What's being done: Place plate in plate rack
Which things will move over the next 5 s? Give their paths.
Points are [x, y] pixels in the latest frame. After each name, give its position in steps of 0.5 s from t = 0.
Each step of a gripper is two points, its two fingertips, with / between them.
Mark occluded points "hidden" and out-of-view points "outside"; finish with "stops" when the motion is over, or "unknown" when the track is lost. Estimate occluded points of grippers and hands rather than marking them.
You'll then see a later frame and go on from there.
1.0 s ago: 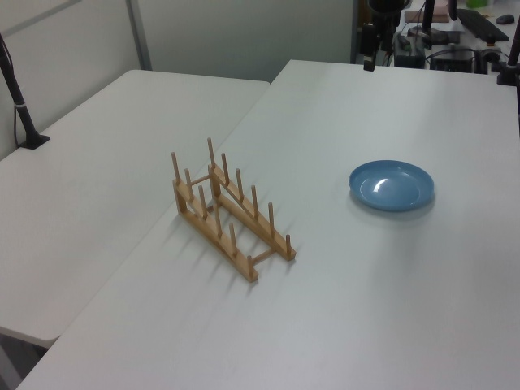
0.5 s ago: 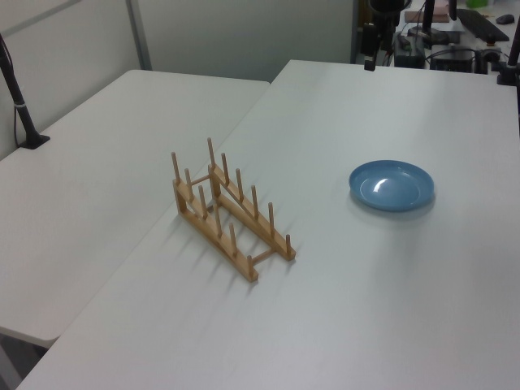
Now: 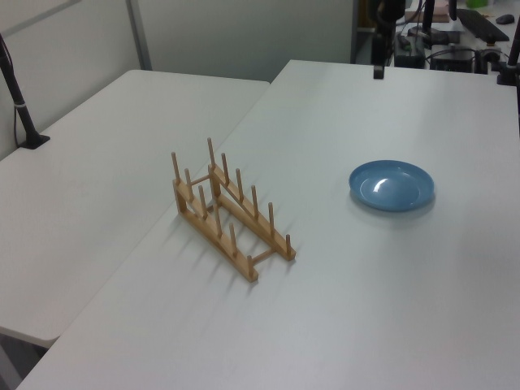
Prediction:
blue plate: [392, 185] [392, 185] [392, 185] [388, 183] [368, 159] [311, 116] [256, 118] [242, 151] [237, 169] [234, 175] [232, 174]
gripper: [386, 62]/[379, 81] [378, 124]/[381, 140] [384, 163]/[387, 171] [382, 162]/[382, 164] [370, 137]/[370, 138] [330, 78]/[330, 79] [274, 85]/[273, 86] [266, 119]/[266, 120] [262, 129]/[262, 131] [258, 133]/[257, 134] [259, 133]/[258, 135]

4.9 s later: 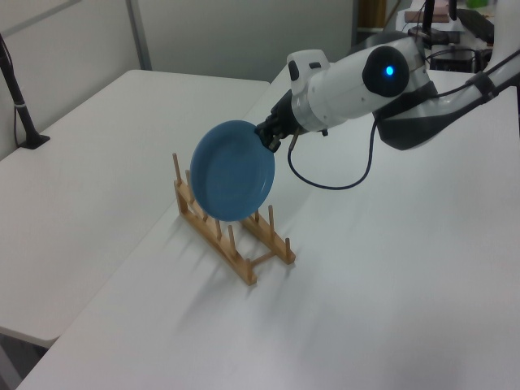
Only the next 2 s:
blue plate: [232, 171] [232, 184] [241, 202] stops
gripper: [259, 131]/[258, 132] [257, 142]/[256, 144] [260, 137]/[252, 154] [286, 107]/[265, 134] [361, 62]/[349, 80]

